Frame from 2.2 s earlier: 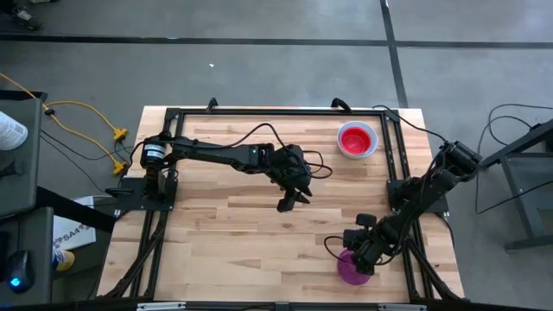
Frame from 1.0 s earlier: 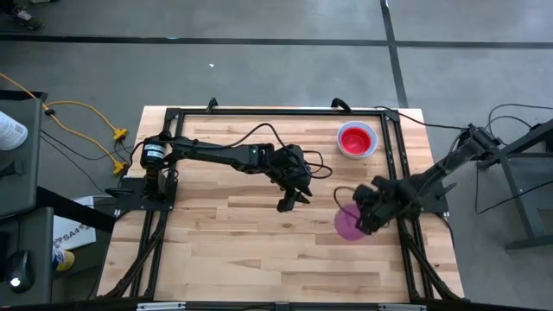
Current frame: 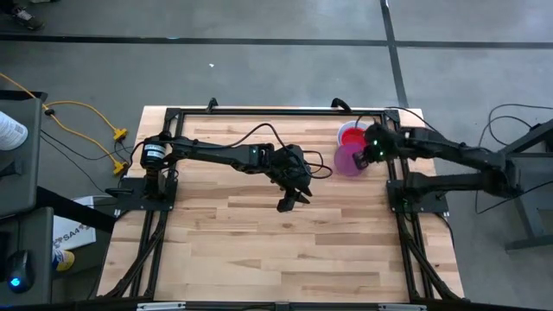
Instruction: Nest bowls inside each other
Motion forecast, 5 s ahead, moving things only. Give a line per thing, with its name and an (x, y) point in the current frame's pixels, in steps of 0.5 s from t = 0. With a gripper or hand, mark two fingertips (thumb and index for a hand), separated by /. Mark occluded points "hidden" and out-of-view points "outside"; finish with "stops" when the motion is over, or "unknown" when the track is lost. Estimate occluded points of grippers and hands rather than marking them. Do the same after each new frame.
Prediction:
purple bowl: (351, 160) (359, 147) (362, 140) (356, 139) (358, 139) (361, 140) (359, 139) (357, 138) stops
hand on the right: outside outside outside (390, 309)/(404, 304) (387, 308)/(402, 302) outside outside (385, 308)/(405, 302) (380, 308)/(413, 298) stops
robot's right gripper: (363, 153)/(363, 153) (371, 142)/(371, 142) (377, 136)/(377, 136) (367, 136)/(367, 136) (369, 139)/(369, 139) (380, 141)/(380, 141) (377, 139)/(377, 139) (371, 138)/(371, 138) (368, 140)/(369, 140) stops

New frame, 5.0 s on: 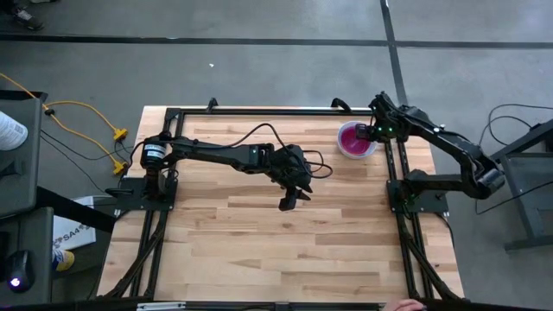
robot's right gripper: (367, 138)/(371, 139) (358, 145)/(363, 144) (353, 162)/(356, 160) (342, 185)/(343, 182) (347, 190)/(347, 187) (347, 200)/(345, 196) (350, 209)/(347, 205) (354, 213)/(351, 209) (355, 210)/(352, 206) stops

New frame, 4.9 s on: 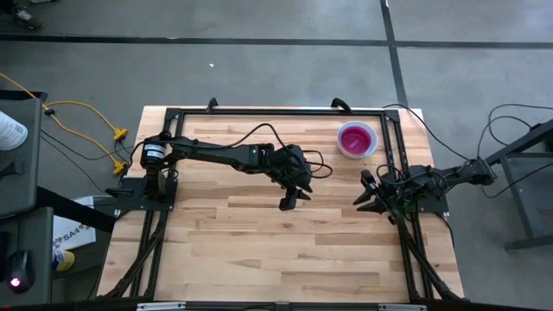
robot's left gripper: (312, 192)/(310, 199) (312, 192)/(310, 199) (313, 192)/(311, 199) (316, 190)/(315, 197) (286, 185)/(284, 193) (257, 185)/(254, 192) (231, 187)/(228, 195) (219, 187)/(216, 195) (216, 188)/(212, 196) (219, 174)/(219, 180) (220, 176)/(220, 184)

